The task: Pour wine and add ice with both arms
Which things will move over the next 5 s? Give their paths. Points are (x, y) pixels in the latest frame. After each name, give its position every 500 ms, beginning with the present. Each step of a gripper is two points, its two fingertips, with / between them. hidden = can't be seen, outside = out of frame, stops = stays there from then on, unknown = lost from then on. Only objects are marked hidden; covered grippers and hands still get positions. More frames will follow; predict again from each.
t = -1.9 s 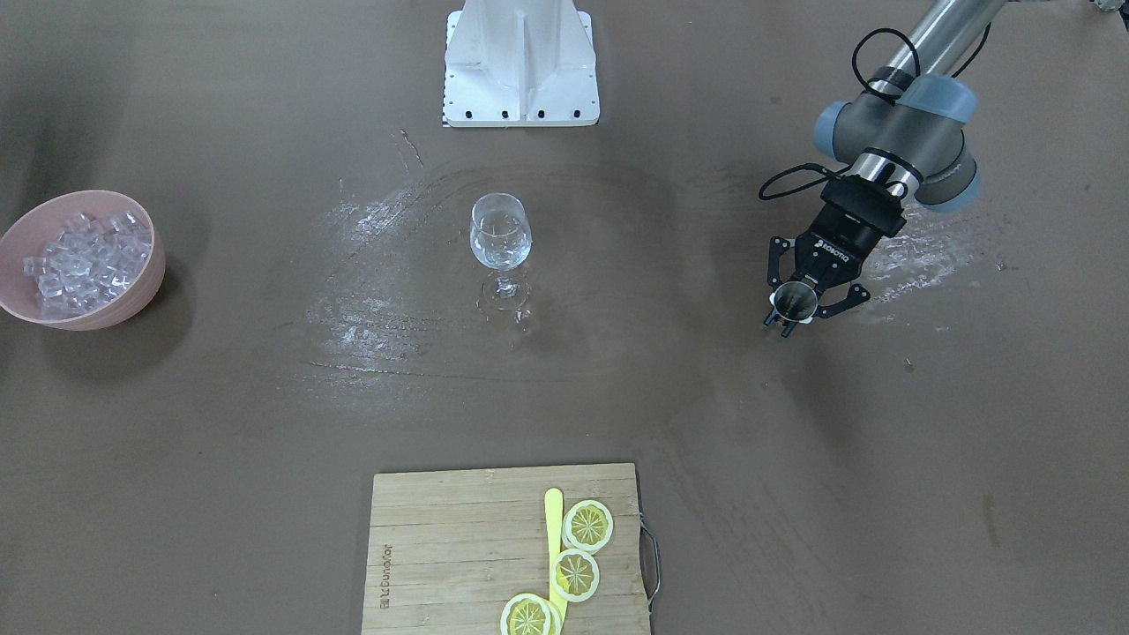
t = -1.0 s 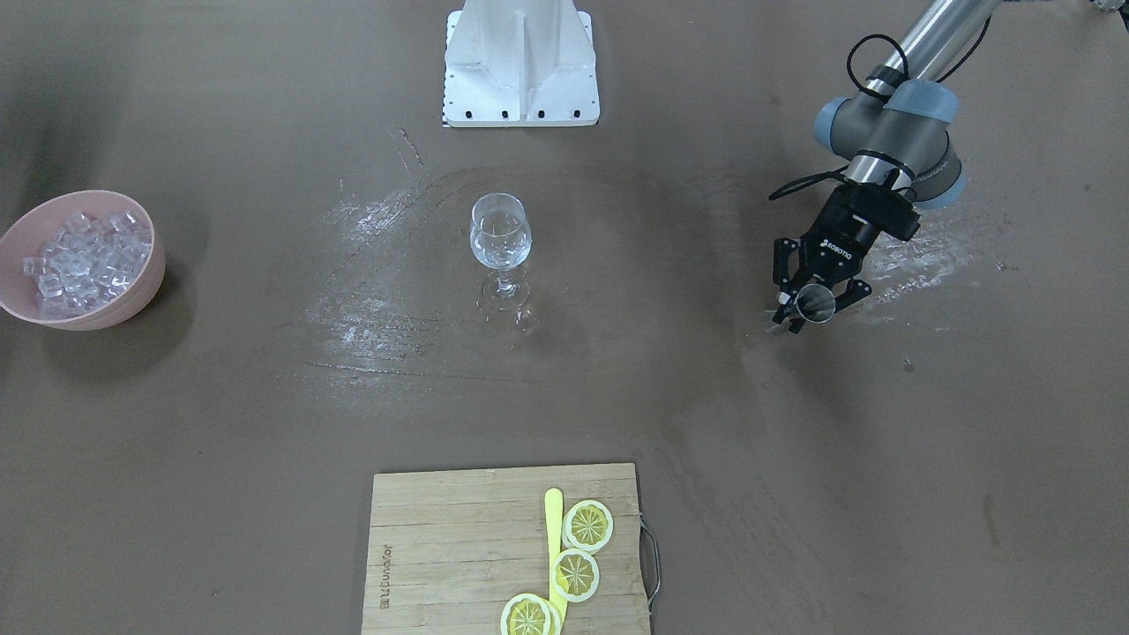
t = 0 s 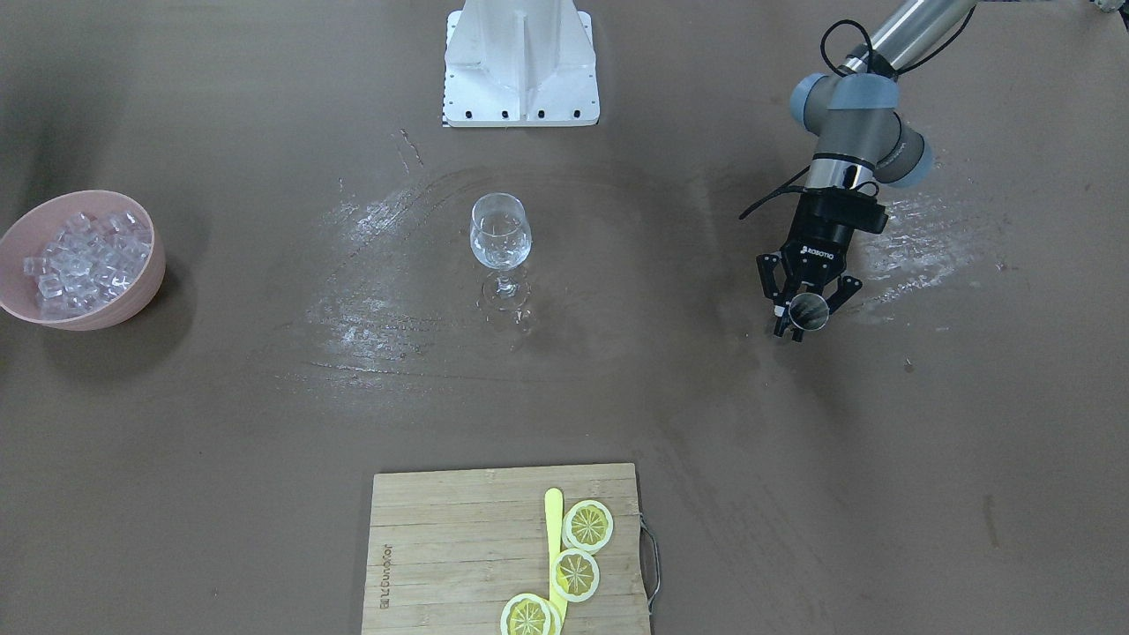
steel jigger: (801, 316) (817, 313) (834, 310) (847, 311) (858, 317) (866, 316) stops
robot's left gripper: (795, 343)/(780, 339) (819, 335)/(804, 332) (830, 331)/(815, 328) (838, 336)/(825, 333) (852, 340)/(838, 338) (862, 337)/(848, 335) (866, 335)/(852, 333) (875, 334)/(846, 329) (888, 330)/(837, 321) (907, 317)/(847, 306) (906, 300)/(847, 287)

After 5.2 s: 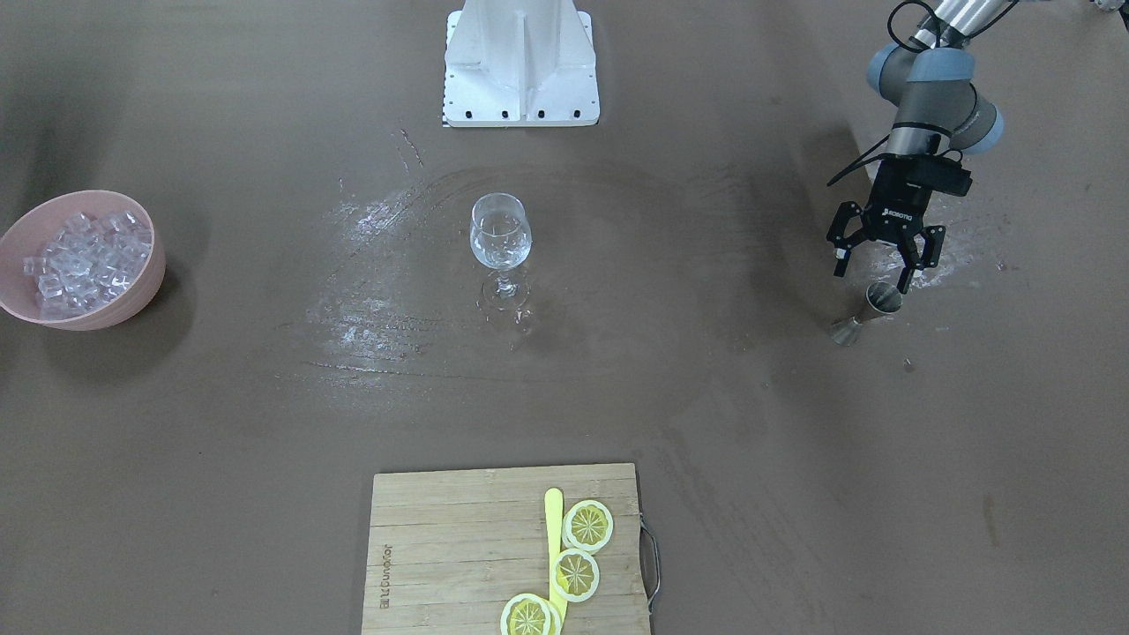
robot's left gripper: (897, 294)/(839, 278) (897, 253)/(840, 230) (968, 256)/(910, 227) (1115, 287)/(1040, 256) outside outside outside stops
robot's right gripper: outside outside outside outside outside outside outside outside outside outside (51, 248)/outside

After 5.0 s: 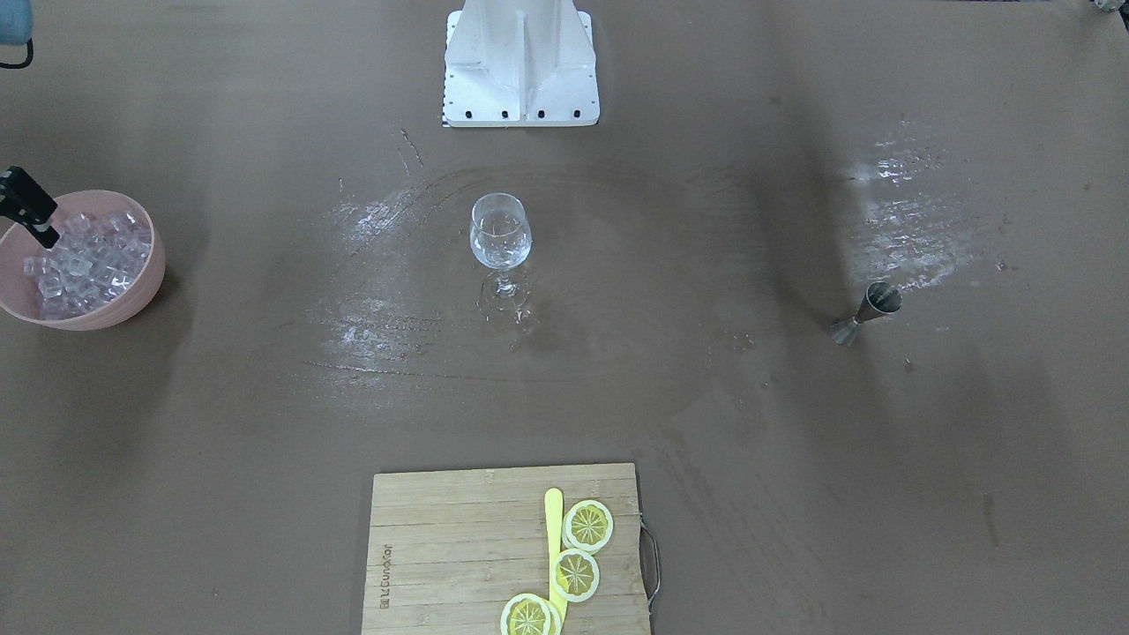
clear ice cube: (76, 275) (76, 275) (76, 275) (76, 275) (76, 271) (76, 266) (104, 268) (141, 272) (201, 272) (319, 260) (395, 237)
robot's right gripper: (46, 246)/outside (84, 265)/(22, 258) (88, 283)/(38, 279) (98, 280)/(52, 278) (95, 273)/(55, 272) (87, 267)/(66, 266) (94, 262)/(75, 262) (117, 258)/(99, 260) (207, 276)/(188, 281) (336, 264)/(315, 269) (419, 235)/(398, 238)

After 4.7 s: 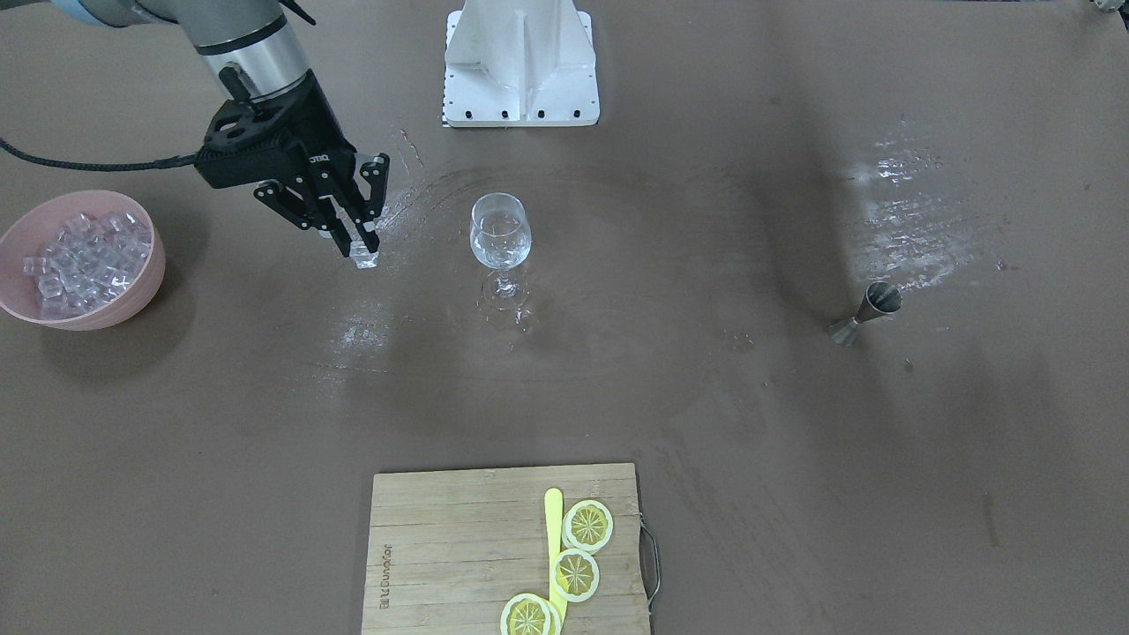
clear ice cube: (363, 256) (415, 227) (463, 199) (479, 199) (495, 198) (501, 213) (501, 238) stops
robot's right gripper: (373, 254)/(352, 258) (439, 224)/(418, 226) (478, 195)/(458, 197) (498, 185)/(477, 187) (517, 193)/(496, 194) (513, 197)/(493, 199) (521, 195)/(484, 197) (540, 184)/(464, 188) (519, 180)/(442, 185) (389, 234)/(306, 238) (193, 272)/(100, 280)

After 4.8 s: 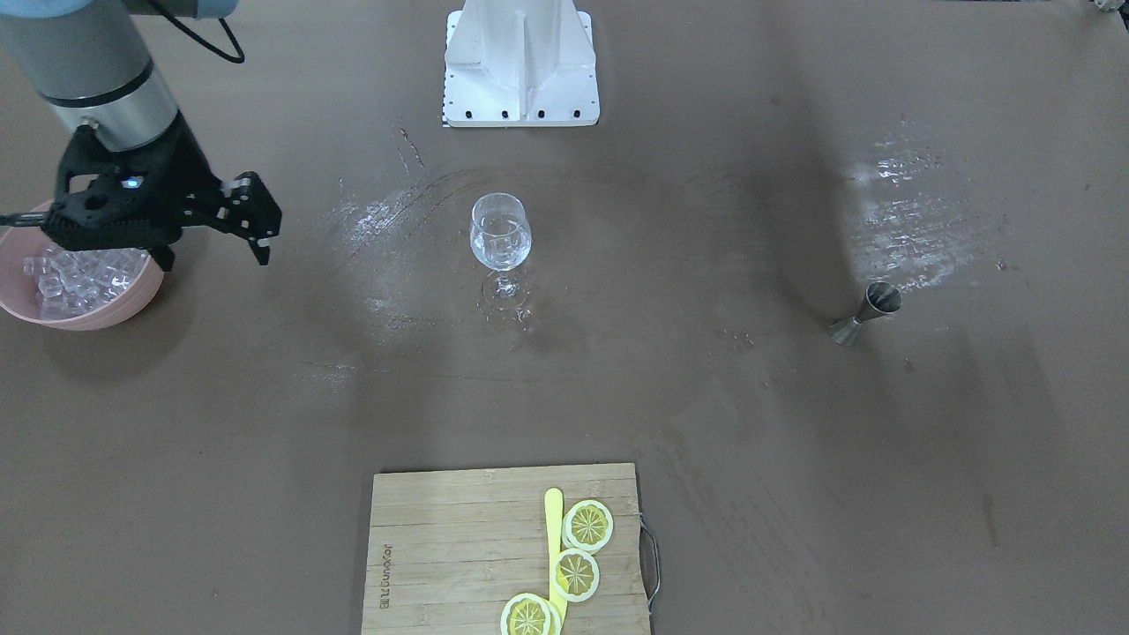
robot's right gripper: (263, 263)/(173, 269) (63, 267)/outside outside outside outside outside outside outside stops

